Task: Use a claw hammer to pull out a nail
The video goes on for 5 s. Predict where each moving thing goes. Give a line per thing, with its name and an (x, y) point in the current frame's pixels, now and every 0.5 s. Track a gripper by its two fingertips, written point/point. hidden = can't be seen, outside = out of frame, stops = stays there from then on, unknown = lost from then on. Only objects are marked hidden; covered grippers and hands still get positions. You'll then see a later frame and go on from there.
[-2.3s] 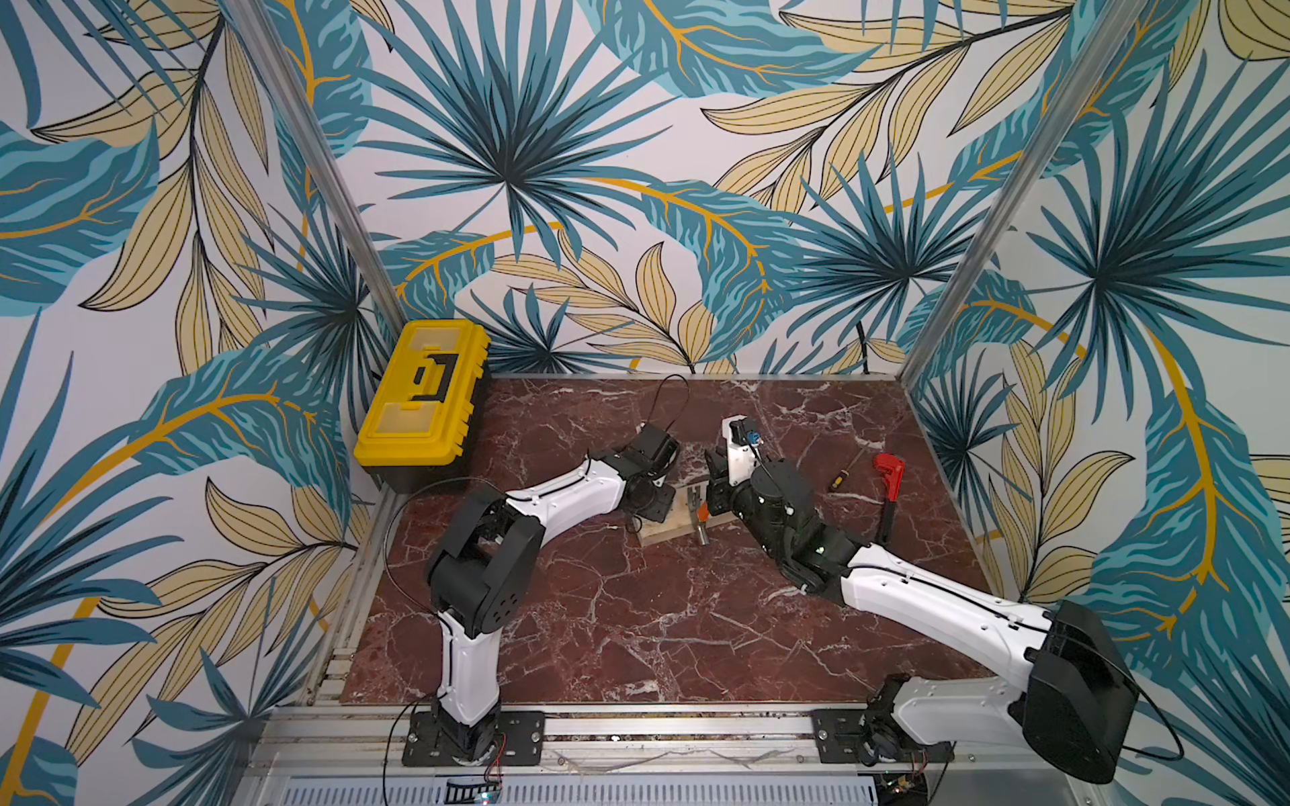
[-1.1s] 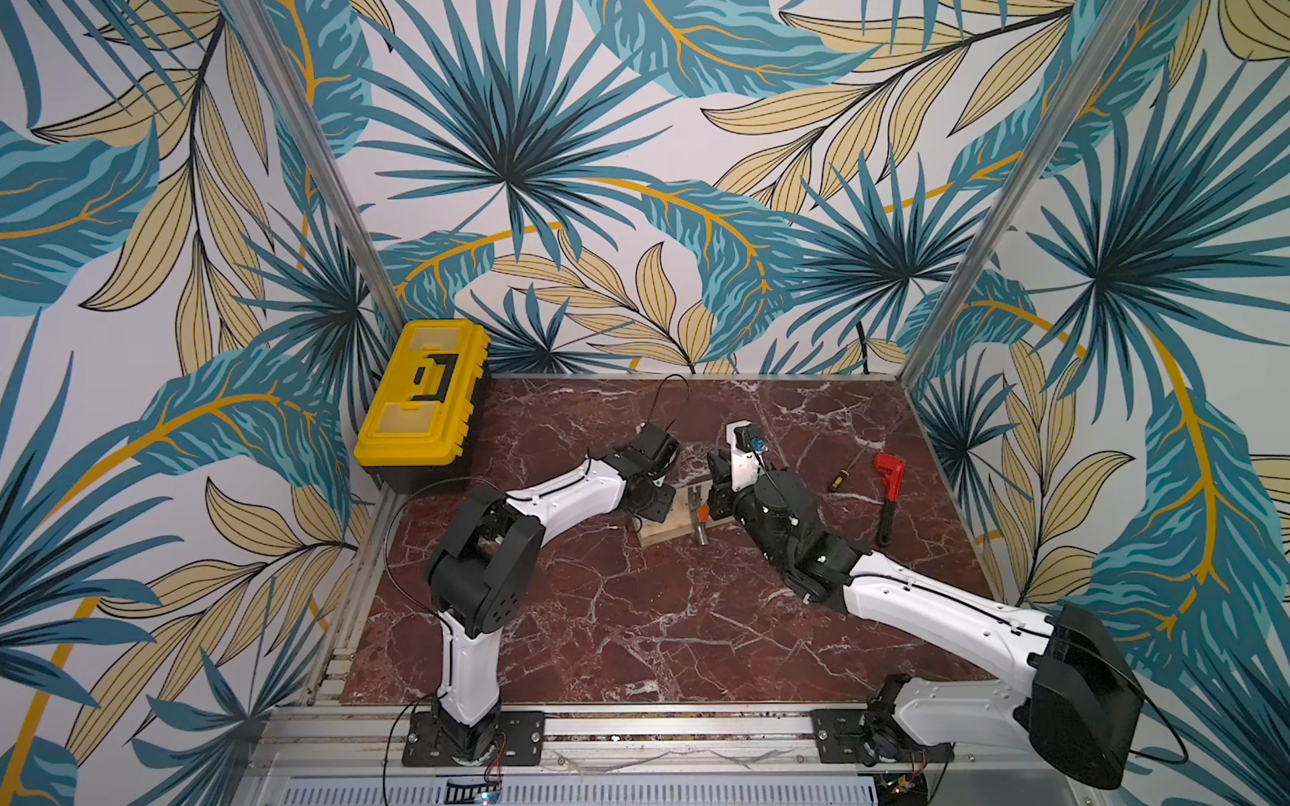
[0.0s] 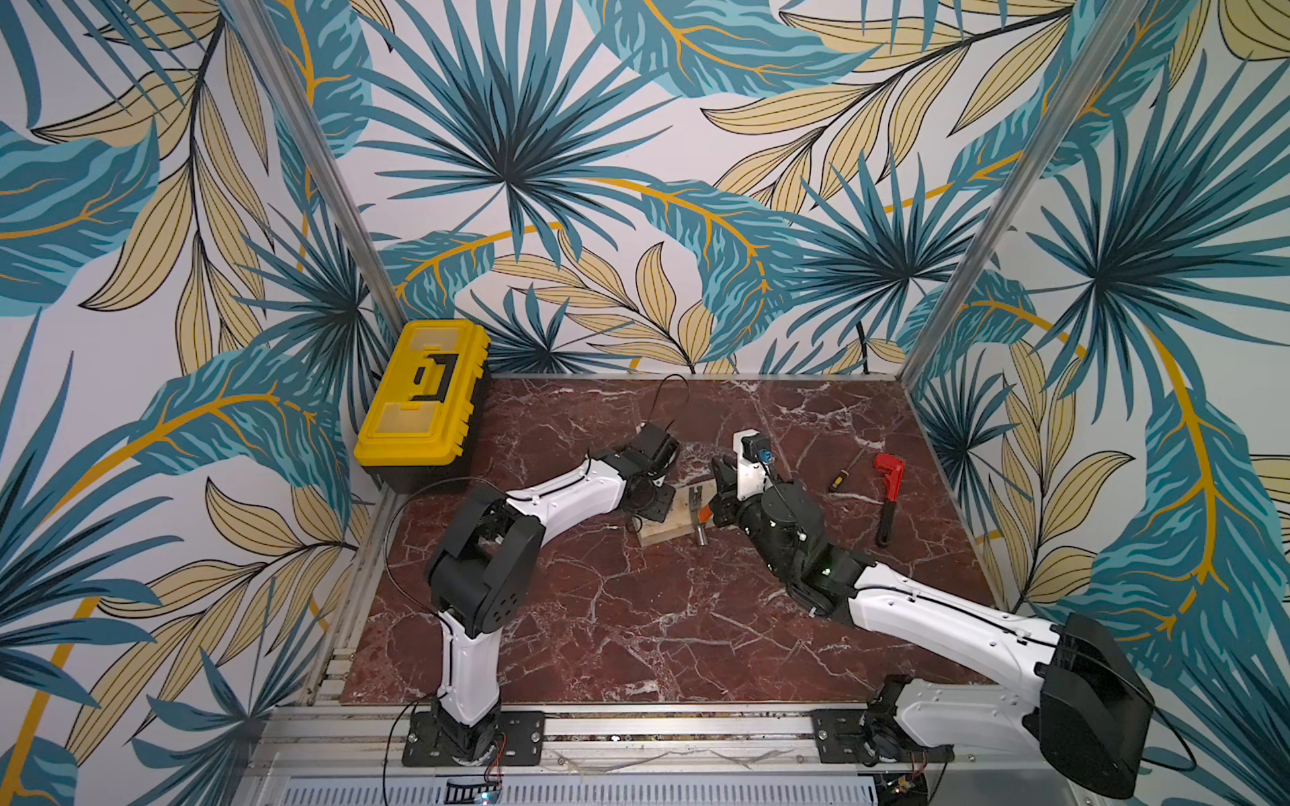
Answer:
claw hammer with orange and black handle: (713, 508) (714, 510) (716, 512) (718, 514) (719, 516) (723, 518) (728, 520) (744, 532) (760, 545) (769, 555) (767, 561)
small metal nail: (695, 500) (695, 500) (695, 500) (695, 500) (695, 501) (697, 504) (699, 506) (716, 525) (732, 545) (738, 561) (729, 574)
left gripper: (661, 522)/(673, 498) (661, 522)/(673, 498) (661, 522)/(673, 498) (661, 522)/(673, 498) (661, 522)/(673, 498) (661, 522)/(673, 498) (661, 522)/(673, 498) (657, 519)/(670, 495) (653, 516)/(667, 492) (651, 532)/(668, 506) (651, 577)/(674, 548)
right gripper: (724, 514)/(716, 494) (724, 519)/(716, 498) (728, 523)/(720, 501) (730, 526)/(722, 504) (733, 528)/(727, 505) (737, 529)/(731, 508) (742, 530)/(736, 510) (759, 538)/(751, 518) (776, 547)/(767, 527) (788, 551)/(777, 530) (793, 549)/(780, 527)

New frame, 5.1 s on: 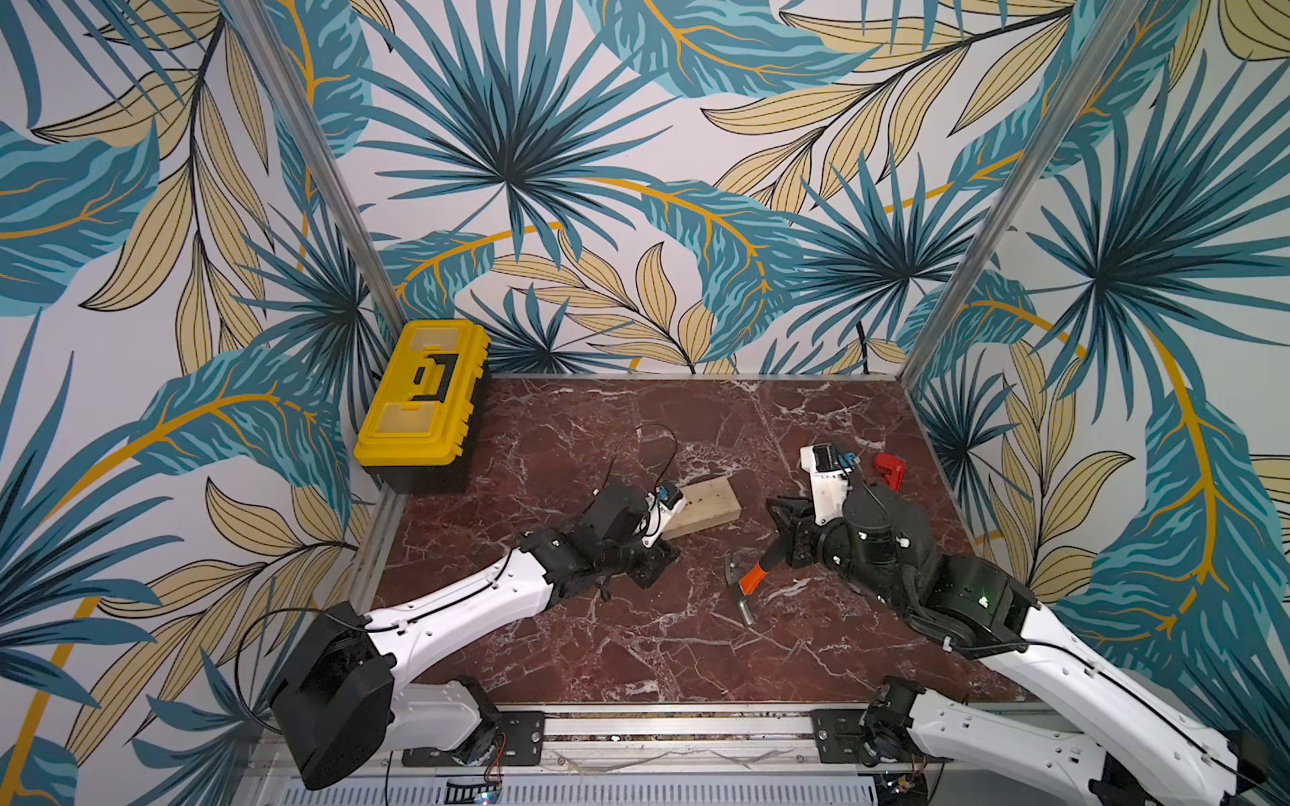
small metal nail: (728, 576) (722, 582) (718, 584) (707, 583) (693, 580) (648, 575) (612, 572) (602, 571) stops
left gripper: (651, 586)/(675, 556) (669, 604)/(695, 580) (701, 590)/(712, 576) (700, 587)/(706, 579) (687, 584)/(693, 576) (644, 578)/(651, 572) (608, 573)/(617, 570) (598, 571)/(608, 569) (593, 572)/(610, 570) (592, 557)/(615, 555) (613, 545)/(631, 531)
right gripper: (794, 548)/(780, 526) (800, 540)/(784, 520) (802, 538)/(786, 518) (803, 539)/(787, 519) (804, 540)/(788, 520) (813, 537)/(801, 518) (809, 533)/(797, 515) (807, 533)/(795, 515) (805, 533)/(793, 515) (804, 531)/(792, 513) (796, 520)/(784, 502)

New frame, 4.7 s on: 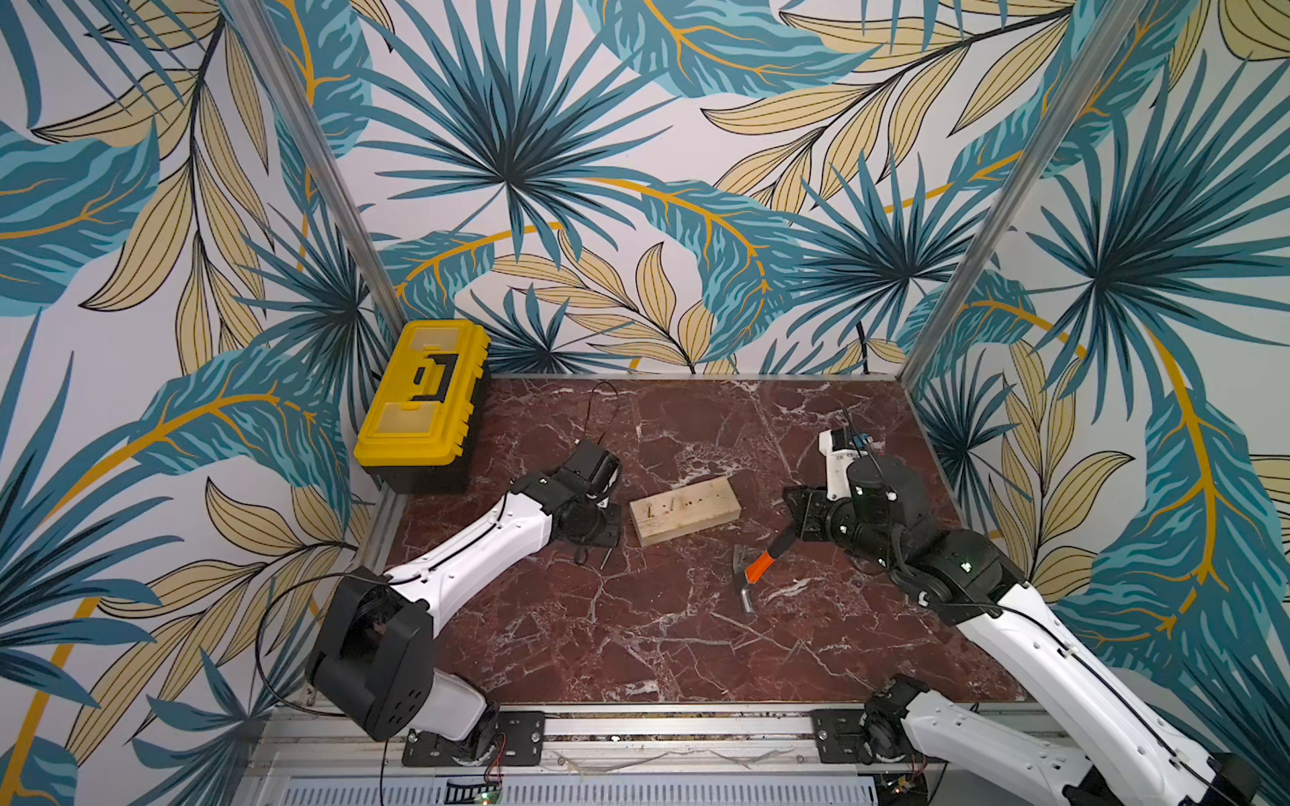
claw hammer with orange and black handle: (772, 552) (764, 536) (755, 531) (750, 528) (743, 522) (724, 508) (708, 496) (701, 492) stops
left gripper: (593, 546)/(617, 544) (627, 544)/(641, 522) (634, 543)/(650, 519) stops
right gripper: (804, 530)/(792, 512) (790, 514)/(778, 496) (779, 505)/(768, 488) (772, 500)/(762, 484) (763, 494)/(753, 478) (741, 479)/(729, 462) (722, 465)/(710, 449) (715, 460)/(701, 444) (710, 459)/(696, 443) stops

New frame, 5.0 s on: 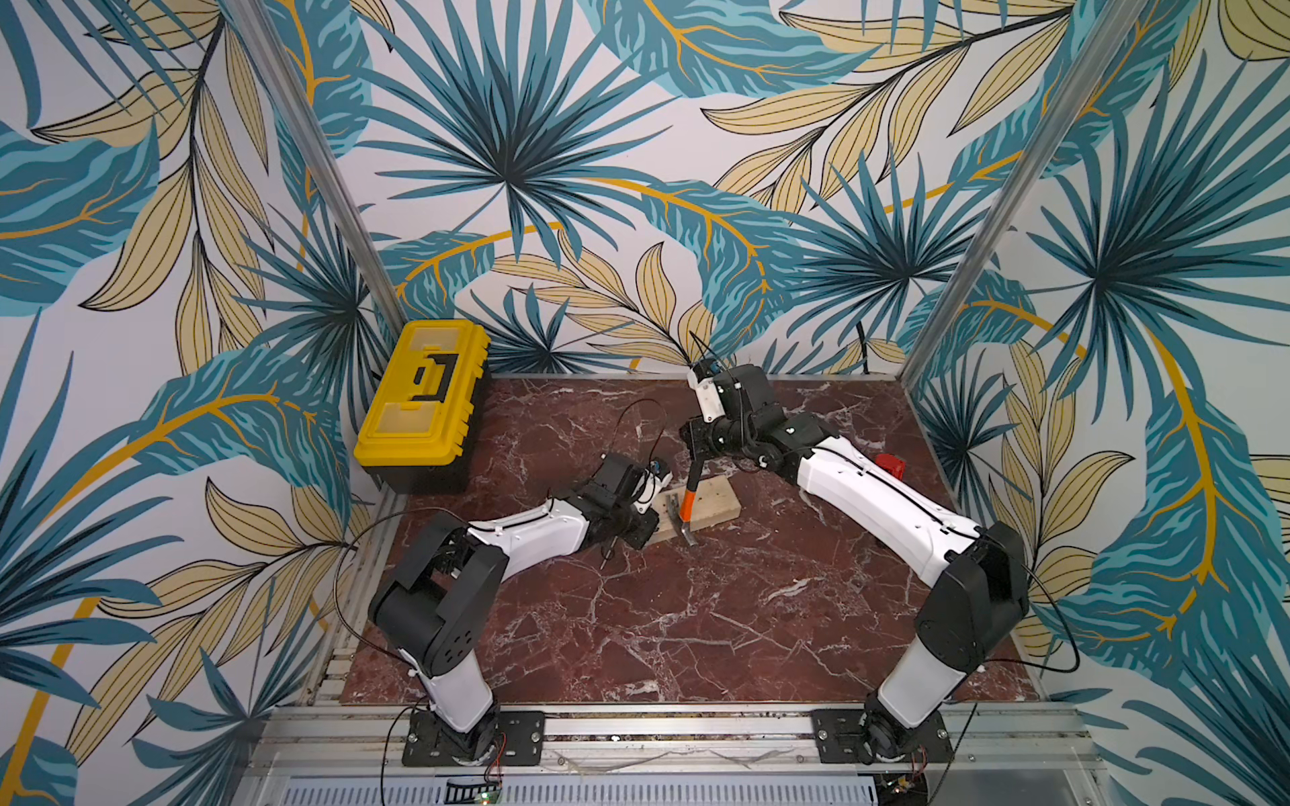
right gripper: (703, 457)/(689, 441) (707, 472)/(693, 455) (707, 480)/(693, 463) (710, 485)/(696, 469) (713, 490)/(699, 474) (715, 494)/(701, 478) stops

